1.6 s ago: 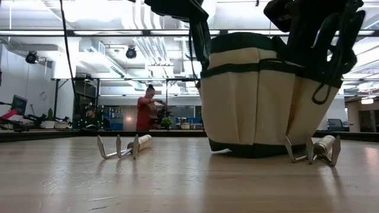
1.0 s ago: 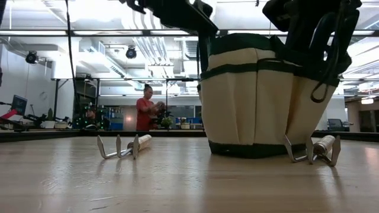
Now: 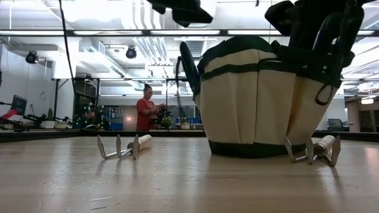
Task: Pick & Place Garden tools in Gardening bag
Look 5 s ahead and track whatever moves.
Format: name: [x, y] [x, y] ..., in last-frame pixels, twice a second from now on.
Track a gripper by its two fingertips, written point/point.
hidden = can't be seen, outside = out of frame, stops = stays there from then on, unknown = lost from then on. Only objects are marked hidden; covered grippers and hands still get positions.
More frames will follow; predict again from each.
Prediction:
wooden-handled hand rake: [317, 149] [317, 149] [317, 149] [321, 149] [328, 150] [336, 151] stops
robot's left gripper: [209, 21]/[197, 10] [175, 56]/[160, 47] [155, 48]/[150, 42] [175, 81]/[172, 76] [191, 60]/[189, 58] [199, 61]/[198, 59] [204, 58]/[204, 56] [203, 65]/[201, 60] [200, 50]/[196, 43] [196, 33]/[193, 26] [162, 46]/[157, 35]
robot's right gripper: [290, 61]/[290, 61] [295, 65]/[294, 65] [294, 65]/[294, 65] [293, 64]/[293, 64] [290, 63]/[290, 63] [283, 61]/[283, 61] [279, 60]/[279, 60] [282, 55]/[275, 56] [288, 22]/[271, 30] [301, 21]/[285, 29] outside/[306, 5]

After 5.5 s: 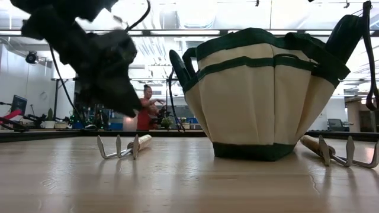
wooden-handled hand rake: [129, 147] [126, 146] [117, 144] [104, 133] [97, 67] [114, 32] [135, 26] [141, 20] [151, 18] [163, 18] [176, 18]
robot's left gripper: [136, 112]/[142, 105] [141, 132]/[153, 125] [135, 155]/[145, 158] [132, 140]/[134, 141] [131, 75]/[131, 71] [154, 38]/[152, 32] [172, 29]/[171, 25] [179, 22]/[178, 17] [180, 22]/[179, 17] [182, 10]/outside outside
robot's right gripper: outside outside outside outside outside outside/[204, 11] outside/[186, 10] [192, 0]/[187, 13] [190, 15]/[188, 17] [194, 19]/[192, 21] [204, 25]/[204, 24]

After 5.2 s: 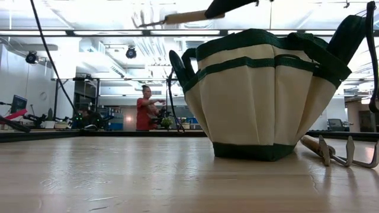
wooden-handled hand rake: [181, 18] [182, 12] [183, 5] [181, 0] [173, 0] [166, 1] hidden hidden [211, 21] [217, 32] [223, 40]
robot's left gripper: outside [109, 7]/outside [136, 1]/outside outside outside outside outside outside outside outside [204, 0]/[205, 1]
robot's right gripper: [207, 17]/[208, 15] outside outside outside outside outside [221, 7]/[224, 1] [248, 5]/[251, 1] outside stops

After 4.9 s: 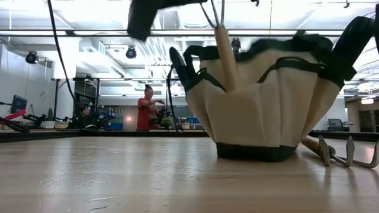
beige and green gardening bag: [262, 97] [262, 96] [261, 95] [261, 94] [262, 93] [261, 94] [261, 94] [261, 94] [261, 94] [257, 95] [252, 96]
wooden-handled hand rake: [223, 40] [225, 40] [228, 39] [231, 55] [239, 65] [216, 63] [210, 72] [210, 72] [210, 72] [207, 72] [204, 73]
robot's left gripper: outside outside outside [219, 13]/[219, 14] [221, 15]/[222, 20] outside outside outside outside outside outside
robot's right gripper: outside [251, 2]/outside [251, 5]/[254, 2] [251, 4]/[253, 2] [250, 4]/[253, 1] [256, 8]/[256, 8] [262, 6]/[260, 8] outside/[311, 6] outside outside outside

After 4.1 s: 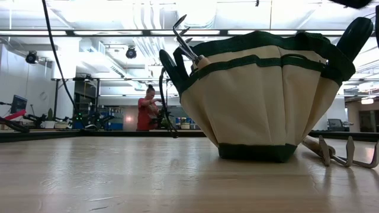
beige and green gardening bag: [261, 94] [256, 95] [251, 96] [247, 96] stops
wooden-handled hand rake: [210, 72] [207, 72] [203, 73] [200, 73] stops
wooden-handled hand rake: [335, 151] [335, 151] [335, 151] [335, 151] [335, 151] [335, 151] [335, 151] [341, 149] [352, 146] [297, 89] [241, 32]
robot's right gripper: outside outside outside/[362, 59] outside outside outside outside/[377, 136] outside/[370, 139] outside outside outside

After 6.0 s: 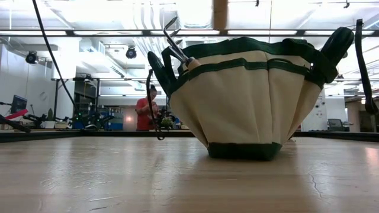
wooden-handled hand rake: [200, 73] [200, 73] [203, 74] [208, 76] [215, 79] [216, 78] [212, 79] stops
wooden-handled hand rake: [221, 1] [235, 5] [237, 26] [241, 47] [248, 63] [243, 69] [231, 71] stops
robot's left gripper: outside outside outside outside outside outside outside outside outside outside [89, 11]/[89, 11]
robot's right gripper: outside outside outside outside [256, 7]/[256, 7] outside/[261, 11] outside outside outside outside [312, 11]/[311, 11]

